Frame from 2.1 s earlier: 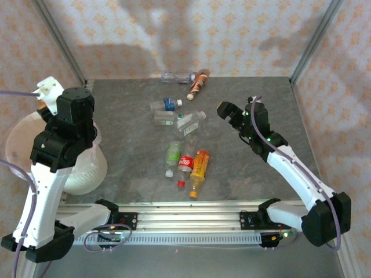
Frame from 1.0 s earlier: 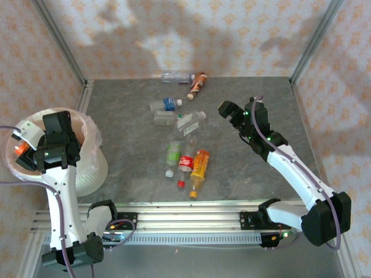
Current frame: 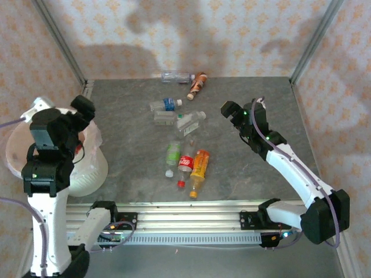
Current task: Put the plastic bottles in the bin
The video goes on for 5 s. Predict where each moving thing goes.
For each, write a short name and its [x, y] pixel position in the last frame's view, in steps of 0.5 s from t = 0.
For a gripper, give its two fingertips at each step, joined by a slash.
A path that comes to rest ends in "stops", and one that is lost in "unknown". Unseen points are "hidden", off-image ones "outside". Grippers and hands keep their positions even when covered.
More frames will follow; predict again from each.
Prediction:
clear square bottle with white label: [189, 124] [189, 124] [189, 124] [189, 124] [190, 126] [193, 116] [197, 105] [194, 96] [189, 91] [169, 90] [98, 89]
robot's left gripper: [63, 119]/[81, 100] [133, 101]/[154, 91] [158, 106]/[180, 102] [143, 117]/[165, 113] [138, 122]/[161, 118] [147, 120]/[169, 119] [168, 112]/[185, 110] [183, 101]/[191, 97] [189, 101]/[192, 99] [169, 99]/[178, 97] [102, 92]/[116, 87]
robot's right gripper: [227, 106]/[242, 119] [216, 115]/[231, 127] [206, 109]/[219, 124] [192, 109]/[205, 123] [194, 118]/[202, 126] [198, 104]/[205, 111] [200, 90]/[206, 96] [196, 77]/[198, 81] [191, 71]/[191, 75] [198, 71]/[206, 80] [226, 80]/[241, 90]

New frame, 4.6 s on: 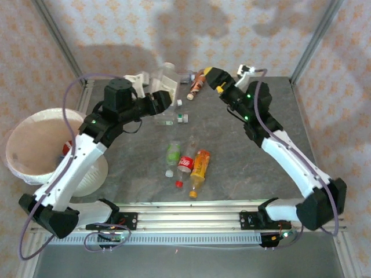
clear square bottle with white label: [166, 90] [88, 89] [19, 111] [24, 138] [61, 152] [66, 153] hidden [66, 153] stops
robot's left gripper: [161, 98]/[171, 96] [91, 92]/[106, 86] [21, 126]/[39, 114] [28, 154]/[41, 143] [26, 158]/[47, 138] [58, 131]/[76, 111] [119, 107]/[134, 98] [145, 115]/[164, 106] [133, 120]/[152, 109] [128, 125]/[147, 113] [131, 126]/[151, 114]
robot's right gripper: [206, 70]/[214, 80] [223, 82]/[239, 91] [219, 85]/[236, 93] [219, 85]/[236, 94] [220, 87]/[237, 95] [211, 92]/[228, 100] [190, 107]/[207, 104] [184, 114]/[192, 104] [179, 122]/[184, 111] [179, 123]/[181, 115] [187, 126]/[190, 120]

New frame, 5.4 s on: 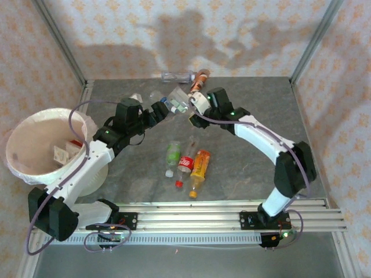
clear bottle with green neck band: [182, 103] [180, 112] [178, 117] [170, 118] [163, 118] hidden hidden hidden hidden hidden hidden
robot's left gripper: [150, 120]/[165, 108] [168, 109]/[183, 100] [171, 107]/[180, 102] [164, 107]/[174, 102] [130, 98]/[142, 92] [47, 103]/[64, 93] [19, 119]/[37, 110] [17, 140]/[32, 130] [21, 148]/[38, 133] [22, 143]/[43, 121] [53, 117]/[72, 96]
robot's right gripper: [192, 118]/[197, 113] [189, 125]/[194, 120] [182, 130]/[187, 125] [177, 134]/[188, 120] [184, 115]/[201, 102] [197, 101]/[219, 96] [202, 94]/[225, 93] [204, 93]/[227, 93] [204, 95]/[227, 94] [204, 97]/[227, 97] [210, 99]/[232, 100]

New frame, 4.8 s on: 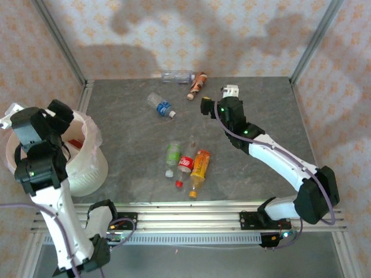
blue-label water bottle: [161, 105] [161, 105] [161, 105] [161, 105] [161, 105] [162, 104] [160, 95] [138, 84] [84, 93] [33, 115] [57, 129]
robot's left gripper: [37, 130]/[56, 106] [107, 95]/[131, 83] [158, 95]/[178, 85] [151, 105]/[167, 96] [150, 106]/[163, 97] [154, 106]/[163, 101] [153, 90]/[163, 85] [136, 74]/[149, 69] [64, 87]/[80, 80] [17, 119]/[32, 110] [36, 131]/[52, 119]
robot's right gripper: [207, 98]/[229, 100] [213, 97]/[235, 100] [218, 102]/[241, 104] [222, 108]/[245, 108] [228, 110]/[252, 110] [226, 111]/[250, 111] [220, 106]/[243, 107] [215, 100]/[238, 100] [213, 101]/[235, 101] [211, 98]/[233, 99] [210, 98]/[232, 99]

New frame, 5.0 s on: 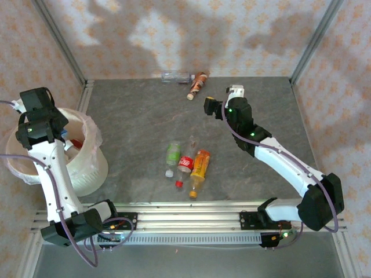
blue-label water bottle: [57, 129] [75, 144] [75, 144] hidden [77, 142] stops
orange juice bottle: [199, 172] [199, 172] [199, 172] [199, 172] [199, 172] [199, 172] [199, 173] [202, 167] [204, 152] [195, 128] [183, 117]
robot's left gripper: [36, 131]/[52, 119] [43, 131]/[64, 113] [70, 109]/[89, 93] [129, 92]/[149, 85] [164, 100]/[185, 96] [160, 105]/[181, 101] [156, 110]/[178, 106] [155, 111]/[177, 107] [166, 115]/[187, 115] [180, 127]/[195, 132] [190, 123]/[198, 127]
robot's right gripper: [210, 98]/[232, 99] [213, 98]/[235, 101] [217, 100]/[237, 106] [223, 105]/[244, 112] [226, 127]/[246, 136] [206, 148]/[223, 158] [197, 156]/[212, 163] [206, 156]/[216, 161] [209, 131]/[218, 135] [201, 104]/[208, 108] [194, 99]/[201, 103]

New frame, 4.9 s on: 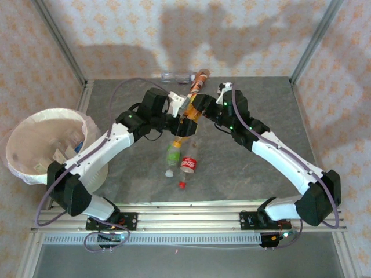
orange juice bottle: [188, 119] [163, 109] [138, 100] [77, 90] [25, 105] [10, 146] [54, 144] [64, 147] hidden [66, 149] [66, 149]
robot's left gripper: [188, 123]/[198, 127] [187, 119]/[195, 123] [155, 108]/[167, 110] [73, 91]/[89, 87] [18, 122]/[31, 113] outside/[7, 141] outside/[11, 129] [25, 138]/[39, 113] [72, 111]/[84, 91] [140, 105]/[157, 95] [156, 114]/[175, 109]
robot's right gripper: [193, 99]/[200, 103] [191, 96]/[202, 104] [210, 84]/[223, 94] [208, 93]/[226, 103] [206, 91]/[224, 101] [204, 93]/[223, 102] [206, 93]/[225, 102] [207, 98]/[226, 107] [205, 135]/[223, 144] [191, 144]/[206, 152] [196, 139]/[205, 144]

